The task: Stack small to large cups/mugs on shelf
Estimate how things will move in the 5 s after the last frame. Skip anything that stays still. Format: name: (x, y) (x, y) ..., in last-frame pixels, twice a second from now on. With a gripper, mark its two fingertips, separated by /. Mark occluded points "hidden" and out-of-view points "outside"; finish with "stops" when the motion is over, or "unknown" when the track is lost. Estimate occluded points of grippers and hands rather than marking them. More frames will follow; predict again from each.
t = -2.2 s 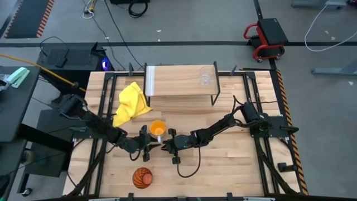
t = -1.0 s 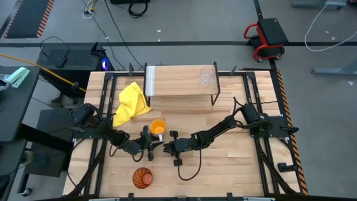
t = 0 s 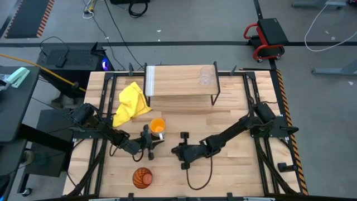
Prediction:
white mug with orange interior: (158, 127) (159, 128) (161, 128) (165, 129) (166, 123) (170, 110) (175, 96) (177, 84) (181, 77) (187, 75) (185, 73)
robot's left gripper: (164, 140)/(164, 142) (164, 142)/(164, 144) (166, 141)/(166, 143) (169, 142)/(169, 143) (170, 136)/(170, 138) (175, 130)/(175, 131) (180, 116)/(180, 118) (180, 95)/(180, 96) (184, 91)/(184, 92) (188, 86)/(188, 87) (188, 85)/(188, 86)
robot's right gripper: (172, 150)/(172, 148) (179, 145)/(179, 144) (178, 145)/(178, 144) (178, 145)/(178, 144) (178, 145)/(179, 144) (182, 147)/(182, 147) (188, 148)/(188, 148) (192, 146)/(192, 146) stops

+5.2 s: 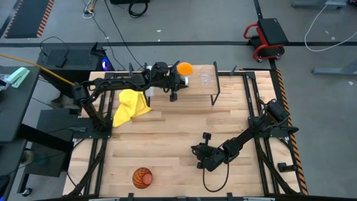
robot's left gripper: (188, 85)/(188, 86) (188, 85)/(188, 86) (186, 84)/(186, 87) (186, 84)/(186, 87) (186, 84)/(187, 87) (186, 83)/(187, 87) (185, 82)/(186, 87) (183, 83)/(184, 88) (175, 88)/(176, 93) (149, 109)/(150, 113) (132, 129)/(133, 132)
robot's right gripper: (192, 147)/(192, 147) (192, 147)/(192, 147) (192, 147)/(192, 147) (192, 147)/(192, 147) (192, 147)/(192, 147) (192, 147)/(192, 146) (192, 147)/(192, 146) (192, 147)/(192, 146) (192, 147)/(192, 146) (192, 147)/(192, 146) (194, 156)/(194, 155)

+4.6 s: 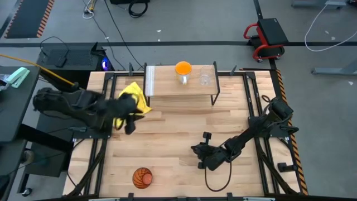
tall translucent orange cup: (143, 178) (143, 178) (143, 178) (143, 178) (143, 178) (144, 178) (148, 175) (148, 160) (142, 149) (135, 145) (133, 144)
robot's left gripper: (143, 113)/(144, 117) (130, 133)/(131, 135) (126, 149)/(128, 152) (125, 167)/(126, 169) (134, 177)/(134, 179) (138, 182)/(138, 183) (142, 178)/(142, 179) (147, 170)/(147, 171) (148, 163)/(148, 163) (134, 158)/(134, 158) (120, 148)/(121, 148)
robot's right gripper: (192, 147)/(192, 147) (195, 158)/(195, 157) (196, 161)/(196, 160) (194, 170)/(194, 169) (183, 174)/(183, 174) (166, 185)/(166, 185) (159, 189)/(159, 188) (155, 178)/(154, 178) (153, 171)/(153, 171) (151, 165)/(151, 165) (150, 161)/(149, 159)

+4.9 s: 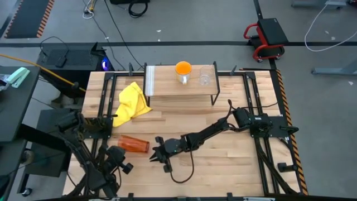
tall translucent orange cup: (133, 144) (133, 144) (134, 144) (136, 144) (138, 144) (138, 144) (140, 143) (144, 143) (149, 144) (150, 145) (151, 148)
robot's left gripper: (125, 149)/(125, 149) (109, 145)/(110, 145) (116, 146)/(117, 146) (120, 144)/(121, 145) (124, 144)/(125, 145) (126, 144)/(126, 144) (127, 144)/(128, 145) (131, 145)/(132, 145) (135, 147)/(136, 148) (136, 148)/(137, 149) (137, 152)/(138, 153)
robot's right gripper: (150, 161)/(150, 159) (148, 161)/(147, 158) (149, 156)/(149, 154) (149, 152)/(149, 151) (153, 147)/(153, 147) (152, 148)/(152, 148) (152, 135)/(152, 135) (155, 131)/(155, 131) (156, 132)/(156, 131) stops

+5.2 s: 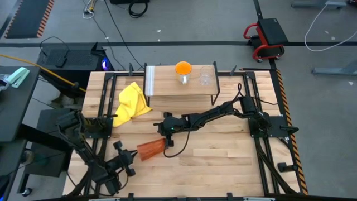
tall translucent orange cup: (152, 149) (153, 150) (153, 151) (153, 151) (154, 152) (154, 154) (156, 151) (158, 148) (158, 146) (153, 145) (146, 144)
robot's left gripper: (137, 150)/(138, 151) (135, 146)/(136, 148) (137, 144)/(139, 148) (137, 144)/(139, 147) (139, 145)/(141, 148) (142, 147)/(143, 150) (143, 148)/(143, 149) (146, 147)/(146, 148) (145, 144)/(145, 144) (141, 142)/(141, 142) (134, 136)/(134, 136)
robot's right gripper: (158, 132)/(158, 132) (158, 132)/(158, 132) (157, 130)/(157, 130) (176, 145)/(176, 145) (171, 149)/(171, 149) (168, 149)/(168, 149) (168, 150)/(168, 149) (168, 150)/(168, 149) (168, 150)/(168, 149) (169, 149)/(169, 149) (172, 151)/(172, 151)

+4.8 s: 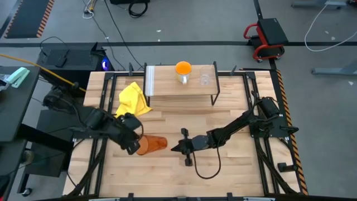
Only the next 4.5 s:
tall translucent orange cup: (150, 145) (140, 144) (144, 142) (147, 139) (146, 138) (158, 116) (164, 94) (162, 80) (159, 76) (159, 76)
robot's left gripper: (140, 137)/(140, 137) (134, 138)/(134, 138) (139, 136)/(139, 136) (141, 134)/(141, 134) (141, 133)/(141, 133) (146, 115)/(146, 115) (157, 86)/(157, 86) (151, 74)/(152, 74) (149, 72)/(150, 72) (149, 71)/(149, 71)
robot's right gripper: (171, 150)/(171, 150) (172, 151)/(172, 151) (172, 151)/(172, 151) (172, 151)/(172, 151) (172, 151)/(172, 151) (173, 151)/(173, 151) (176, 151)/(176, 150) (178, 148)/(178, 148) (175, 133)/(175, 133) (189, 77)/(189, 76)

